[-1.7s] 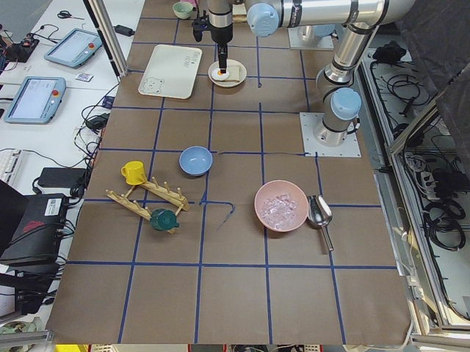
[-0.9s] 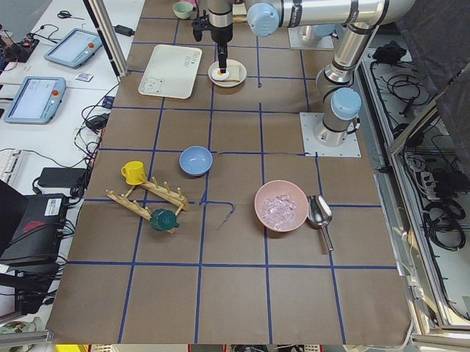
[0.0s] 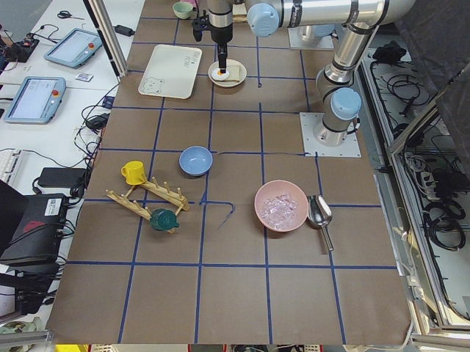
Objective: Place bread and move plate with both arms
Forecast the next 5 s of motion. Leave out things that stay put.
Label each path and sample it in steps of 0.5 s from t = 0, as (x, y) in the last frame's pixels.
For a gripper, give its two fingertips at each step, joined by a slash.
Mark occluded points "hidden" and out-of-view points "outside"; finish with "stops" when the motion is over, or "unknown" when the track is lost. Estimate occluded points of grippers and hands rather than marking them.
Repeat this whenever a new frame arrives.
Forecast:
robot's right gripper: outside (224, 4)/outside (227, 11)/outside (237, 15)/(236, 6) (240, 17)/(239, 11) (240, 16)/(240, 12) (241, 17)/(240, 12) (242, 16)/(241, 14) (241, 14)/(241, 14) (242, 12)/(242, 12) (241, 7)/(241, 7)

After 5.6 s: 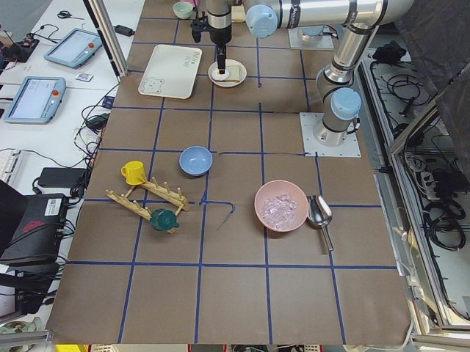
bread slice with brown crust: (237, 13) (237, 13) (235, 27) (233, 52) (231, 60) (229, 65) (226, 71) stops
robot's left gripper: (222, 75)/(222, 59) (222, 74)/(222, 58) (222, 74)/(222, 58) (223, 74)/(222, 58) (223, 74)/(222, 58) (223, 75)/(223, 59) (223, 76)/(223, 60) (220, 80)/(220, 64) (219, 91)/(219, 75) (212, 97)/(212, 81) (213, 95)/(216, 80)
robot's right gripper: outside outside (235, 25)/(235, 25) (234, 48)/(234, 48) (233, 54)/(233, 54) (232, 58)/(232, 58) (226, 58)/(227, 50) (216, 27)/(215, 16) (223, 2)/outside outside outside

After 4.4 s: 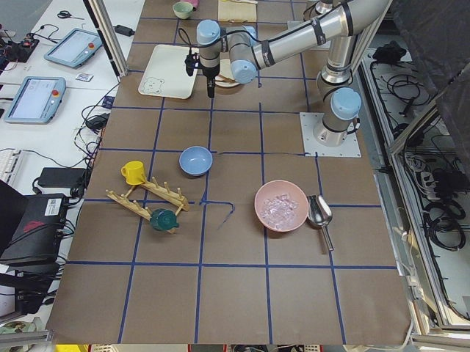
bread slice with brown crust: (226, 71) (226, 71) (226, 71) (226, 71) (225, 70) (223, 69) (219, 67) (209, 61) (191, 58) (176, 59) (173, 63)
round cream plate: (227, 73) (227, 73) (227, 73) (227, 73) (226, 73) (224, 71) (220, 69) (210, 63) (192, 60) (178, 61) (174, 66)
robot's left gripper: (212, 98)/(213, 81) (212, 95)/(215, 79) (218, 94)/(219, 83) (222, 91)/(223, 82) (225, 91)/(226, 85) (225, 89)/(225, 88) (220, 82)/(220, 82) (212, 76)/(212, 76) (191, 74)/(191, 73) (173, 77)/(173, 77) (170, 82)/(170, 81)

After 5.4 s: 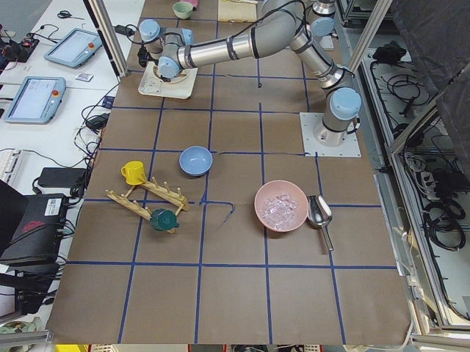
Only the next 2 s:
robot's left gripper: (170, 82)/(170, 72) (172, 78)/(173, 63) (188, 65)/(188, 50) (210, 66)/(209, 51) (221, 70)/(219, 54)

